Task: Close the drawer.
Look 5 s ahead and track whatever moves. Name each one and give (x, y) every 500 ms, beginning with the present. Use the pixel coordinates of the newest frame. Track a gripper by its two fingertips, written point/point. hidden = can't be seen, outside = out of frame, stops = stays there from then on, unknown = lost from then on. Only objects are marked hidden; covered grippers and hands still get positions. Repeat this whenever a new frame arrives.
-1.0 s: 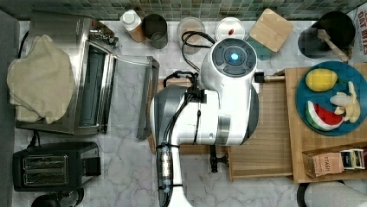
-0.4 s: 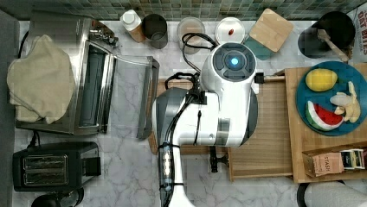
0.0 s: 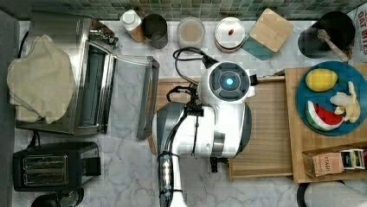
wooden drawer with black handle: (258, 128) (258, 128) (258, 128) (258, 128) (258, 128) (264, 127) (273, 126) (295, 125) (310, 124) stops
gripper: (209, 101)/(205, 98) (200, 110)/(195, 109) (194, 121)/(189, 120) (195, 128)/(191, 127) (200, 121)/(195, 121) (213, 129)/(209, 129) (225, 126)/(220, 127) (252, 125)/(247, 126) (272, 123)/(268, 123) stops

